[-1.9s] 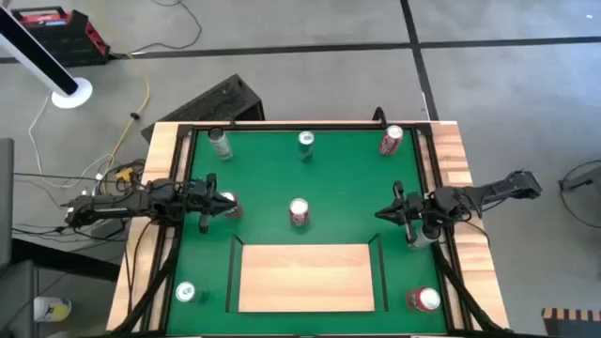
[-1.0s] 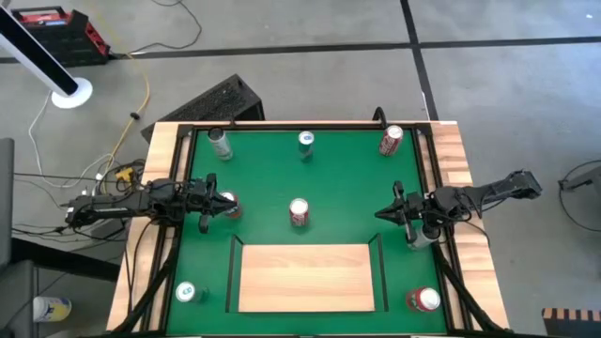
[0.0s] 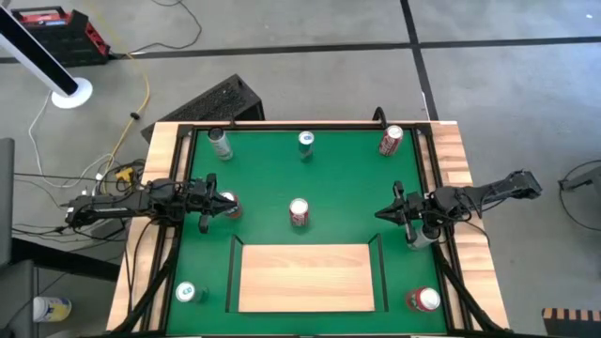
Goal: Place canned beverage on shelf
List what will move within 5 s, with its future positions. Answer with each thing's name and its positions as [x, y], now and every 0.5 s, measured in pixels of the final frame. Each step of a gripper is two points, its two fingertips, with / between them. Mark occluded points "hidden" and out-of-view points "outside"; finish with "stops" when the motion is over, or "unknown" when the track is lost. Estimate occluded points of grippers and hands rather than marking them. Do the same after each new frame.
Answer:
robot's left gripper: [238, 206]/[238, 206] [238, 206]/[238, 206] [237, 203]/[237, 203] [226, 175]/[226, 175] [239, 164]/[239, 164] [246, 155]/[246, 155] [250, 155]/[250, 155] [248, 152]/[249, 156] [244, 151]/[249, 164] [245, 161]/[249, 176] [245, 162]/[249, 176]
robot's right gripper: [375, 215]/[374, 214] [375, 215]/[374, 214] [375, 215]/[374, 214] [377, 210]/[376, 208] [400, 164]/[399, 163] [368, 150]/[368, 148] [309, 168]/[310, 165] [292, 192]/[295, 178] [298, 220]/[298, 196] stops

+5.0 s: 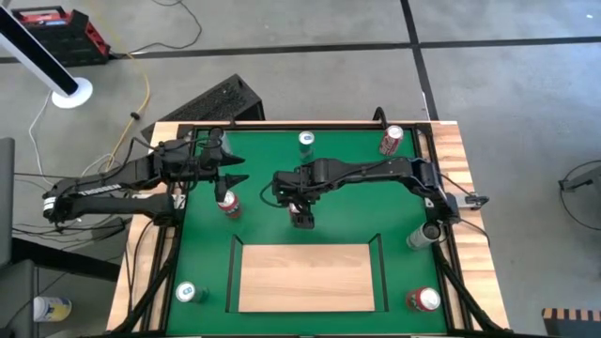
robot's left gripper: [245, 162]/[249, 176] [245, 162]/[249, 176] [244, 163]/[249, 177] [244, 163]/[249, 177] [244, 163]/[249, 176] [244, 163]/[249, 177] [244, 162]/[248, 175] [246, 170]/[250, 180] [247, 184]/[249, 196] stops
robot's right gripper: [296, 217]/[296, 195] [295, 222]/[296, 200] [298, 227]/[299, 206] [300, 225]/[301, 204] [300, 222]/[301, 203] [321, 246]/[323, 224] [353, 297]/[352, 271] [360, 306]/[359, 280] [355, 308]/[355, 282] stops

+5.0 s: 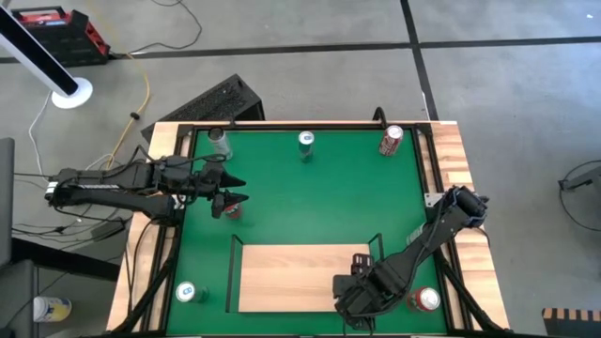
bright red cola can: [229, 205] [229, 205] [229, 205] [229, 205] [229, 205] [229, 205] [229, 205] [229, 205] [229, 205] [228, 205] [241, 193]
robot's left gripper: [246, 185]/[249, 197] [246, 184]/[249, 197] [246, 184]/[249, 197] [246, 184]/[249, 197] [246, 184]/[249, 197] [245, 185]/[247, 198] [217, 186]/[225, 197] [222, 187]/[230, 206] [226, 187]/[232, 208] [224, 196]/[228, 212] [230, 183]/[235, 200]
robot's right gripper: [353, 311]/[354, 285] [356, 316]/[357, 288] [361, 308]/[362, 279] [367, 308]/[368, 279] [363, 298]/[365, 268] [367, 311]/[373, 281] [360, 302]/[367, 272] [356, 297]/[362, 266] [357, 298]/[363, 267] [357, 298]/[363, 267] [351, 289]/[356, 258]

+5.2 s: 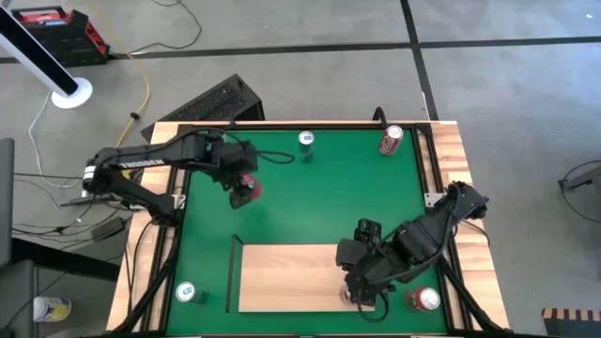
bright red cola can: [248, 187] hidden hidden hidden hidden hidden [293, 295] stops
robot's left gripper: [243, 176]/[249, 192] [284, 234]/[286, 254] [304, 269]/[304, 291] [295, 278]/[295, 300] [296, 279]/[294, 307] [305, 283]/[304, 315] [261, 218]/[266, 254] [214, 220]/[220, 253] [220, 229]/[223, 259] stops
robot's right gripper: [345, 278]/[349, 248] [343, 272]/[345, 241] [356, 291]/[357, 259] [359, 298]/[365, 267] [368, 310]/[374, 278] [366, 308]/[373, 277] [320, 317]/[326, 282] [286, 317]/[290, 284] [284, 305]/[293, 276] stops

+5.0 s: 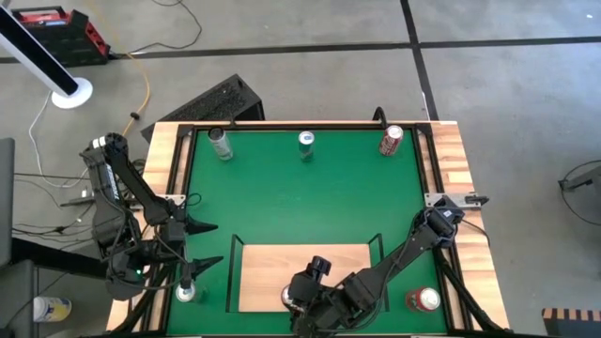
bright red cola can: [293, 295] [293, 295] [293, 295] [293, 295] [293, 295] [295, 294] [301, 293] [308, 296] hidden hidden hidden
robot's right gripper: [286, 302]/[296, 274] [285, 301]/[295, 273] [284, 304]/[296, 277] [284, 305]/[296, 278] [286, 308]/[297, 280] [289, 303]/[299, 277] [295, 306]/[301, 284] [316, 310]/[319, 286] stops

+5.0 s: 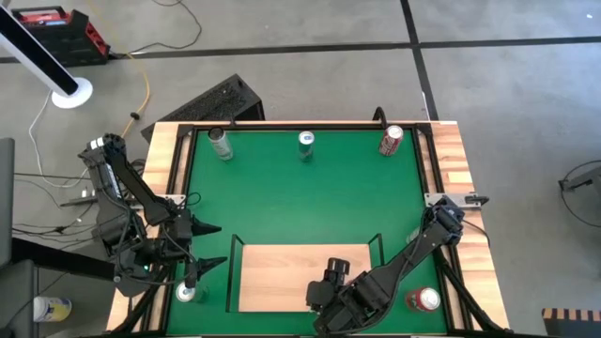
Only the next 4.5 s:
robot's right gripper: [316, 307]/[320, 283] [316, 307]/[320, 283] [314, 306]/[319, 283] [316, 305]/[320, 282] [319, 307]/[323, 285] [320, 307]/[324, 284] [320, 310]/[324, 287] [321, 309]/[325, 283] [320, 304]/[325, 276] [318, 298]/[323, 270]

